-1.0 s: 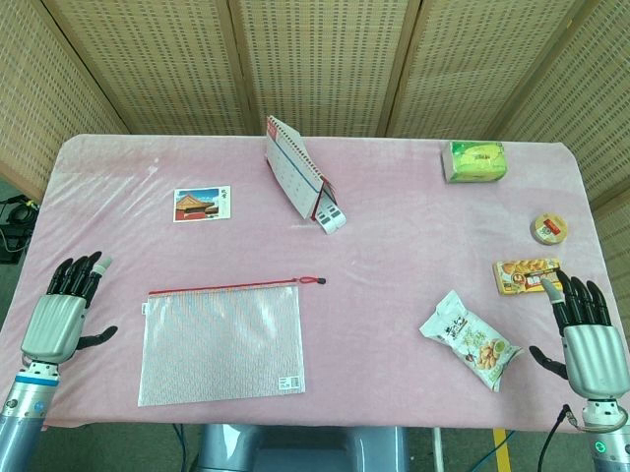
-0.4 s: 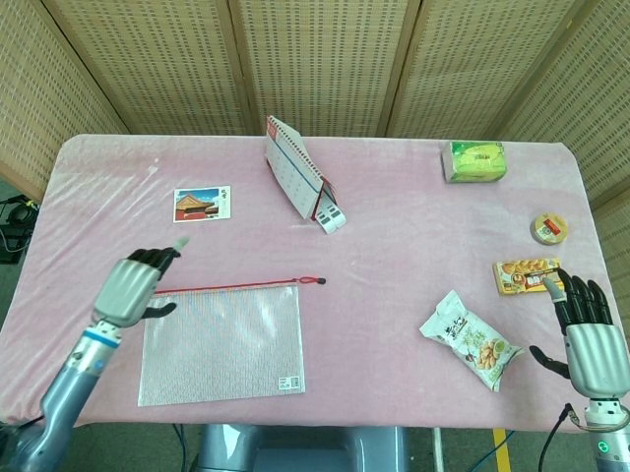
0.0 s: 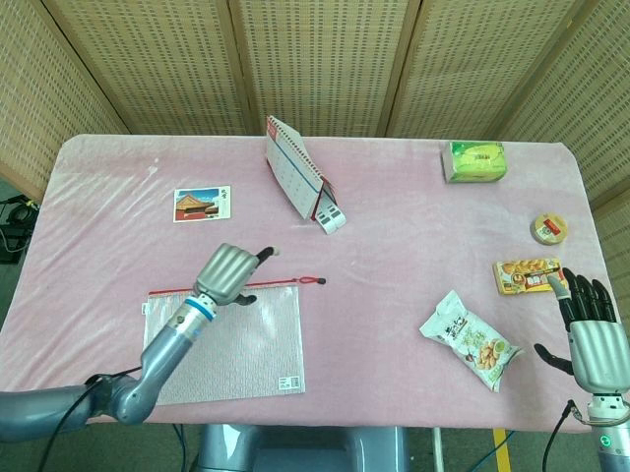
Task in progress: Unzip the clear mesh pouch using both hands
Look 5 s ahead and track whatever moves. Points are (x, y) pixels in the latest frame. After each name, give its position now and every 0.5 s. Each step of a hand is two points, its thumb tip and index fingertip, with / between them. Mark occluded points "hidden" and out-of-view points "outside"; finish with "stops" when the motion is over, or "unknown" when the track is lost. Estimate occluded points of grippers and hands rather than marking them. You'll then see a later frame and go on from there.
clear mesh pouch with red zipper: (222, 342) (222, 342) (222, 342) (222, 342) (222, 342) (224, 342) (231, 339) (243, 331) (262, 325) (269, 320) (272, 318)
left robot hand: (255, 298)/(277, 251) (293, 287)/(306, 262) (306, 284)/(314, 270) (311, 283)/(318, 273) (315, 282)/(320, 276) (316, 279)/(319, 275) (314, 267)/(317, 263) (319, 261)/(322, 258) (335, 260)/(338, 257) (342, 258)/(346, 255) (342, 258)/(346, 255)
right robot hand: (535, 345)/(549, 276) (539, 342)/(554, 274) (539, 341)/(554, 272) (540, 339)/(555, 272) (539, 339)/(554, 272) (538, 339)/(552, 273) (523, 336)/(534, 272) (469, 317)/(467, 266) (386, 309)/(379, 271) (343, 303)/(341, 272) (335, 293)/(338, 273)

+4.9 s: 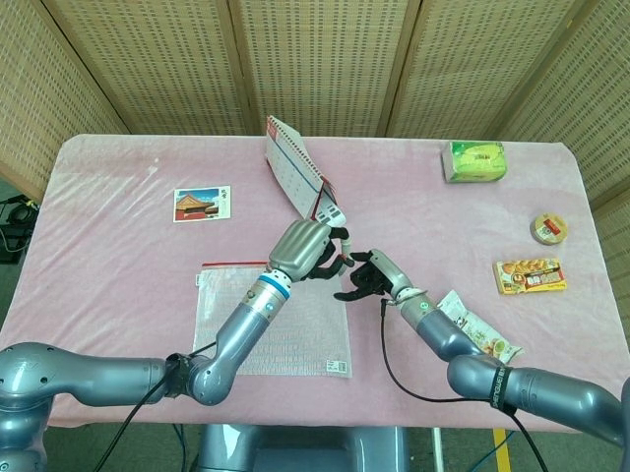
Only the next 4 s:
clear mesh pouch with red zipper: (272, 319) (274, 317) (279, 314) (292, 303) (316, 284) (326, 270) (326, 270) (323, 272) (320, 274)
left robot hand: (343, 258)/(346, 255) (342, 259)/(345, 255) (330, 254)/(334, 251) (296, 243)/(299, 240) (249, 230)/(252, 226) (210, 219)/(212, 215) (207, 221)/(210, 217) (158, 265)/(153, 232) (109, 308)/(96, 248)
right robot hand: (335, 295)/(339, 272) (335, 286)/(338, 275) (337, 277)/(341, 272) (348, 267)/(352, 262) (379, 249)/(384, 245) (402, 242)/(407, 238) (402, 245)/(408, 241) (456, 284)/(464, 254) (511, 324)/(520, 268)

